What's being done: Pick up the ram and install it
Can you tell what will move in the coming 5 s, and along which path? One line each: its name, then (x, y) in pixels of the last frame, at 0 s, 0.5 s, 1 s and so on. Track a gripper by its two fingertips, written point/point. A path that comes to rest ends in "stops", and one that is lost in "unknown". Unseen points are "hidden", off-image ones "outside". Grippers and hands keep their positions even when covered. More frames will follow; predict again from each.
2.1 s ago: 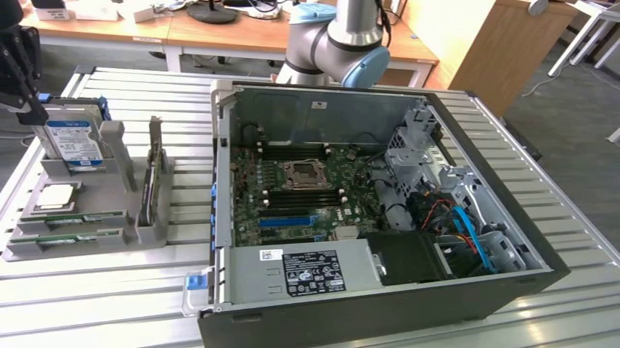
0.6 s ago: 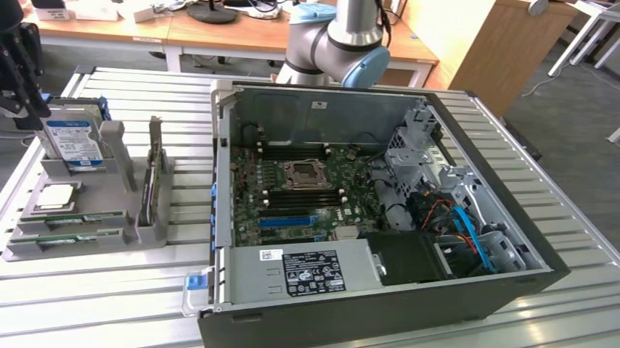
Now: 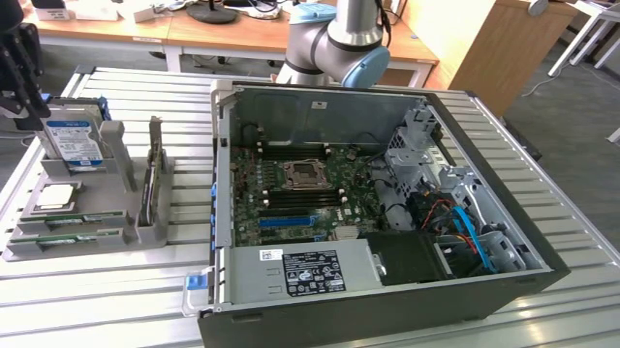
black robot gripper: (30, 130)/(33, 123) (30, 130)/(33, 123) (30, 130)/(33, 124) (29, 131)/(32, 125) (28, 133)/(31, 127) (27, 135)/(30, 128) (28, 137)/(31, 130) (31, 141)/(34, 134) (34, 145)/(37, 138) (36, 148)/(39, 142) (38, 152)/(41, 145)

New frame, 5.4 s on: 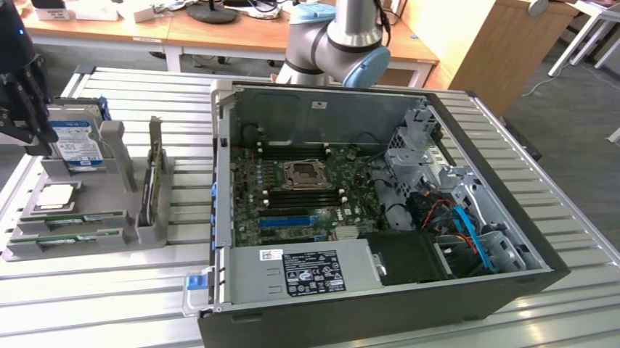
black robot gripper: (40, 155)/(43, 148) (46, 165)/(49, 158) (50, 171)/(53, 165) (52, 175)/(55, 168) (54, 179)/(57, 172) (56, 182)/(59, 175) (58, 186)/(61, 179) (59, 188)/(62, 181) (61, 190)/(63, 184) stops

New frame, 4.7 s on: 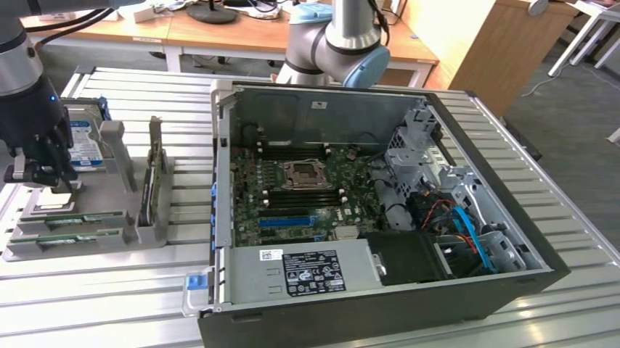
black robot gripper: (62, 193)/(65, 187) (62, 193)/(65, 187) (60, 196)/(63, 189) (58, 199)/(61, 192) (57, 202)/(60, 195) (56, 205)/(59, 198) (55, 209)/(58, 201) (54, 212)/(57, 204) (53, 215)/(56, 208) stops

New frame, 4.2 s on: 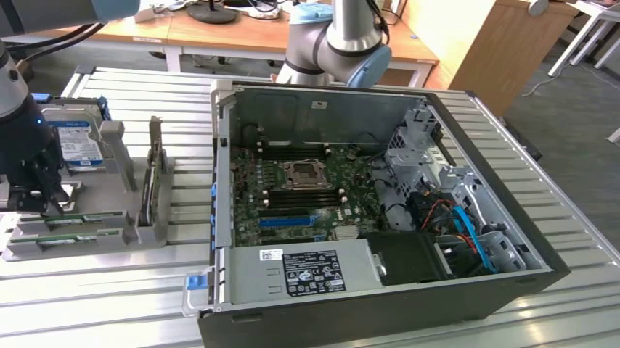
black robot gripper: (52, 217)/(55, 209) (52, 218)/(55, 210) (52, 220)/(55, 212) (52, 221)/(55, 214) (51, 223)/(54, 215) (52, 225)/(55, 217) (52, 226)/(55, 218) stops

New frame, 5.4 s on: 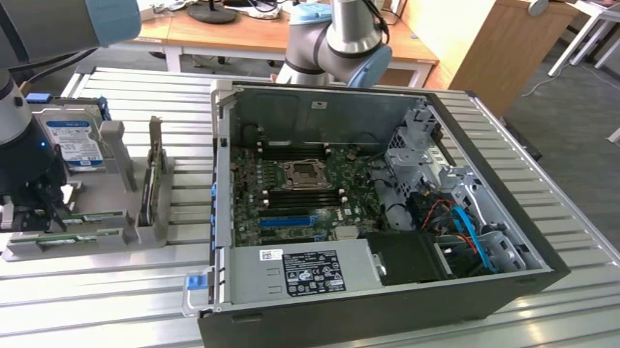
black robot gripper: (55, 232)/(58, 224) (56, 233)/(59, 226) (57, 235)/(60, 227) (58, 236)/(61, 228) (59, 237)/(62, 230) (60, 239)/(63, 231) (60, 240)/(63, 233) (61, 242)/(64, 234) (64, 242)/(67, 234) stops

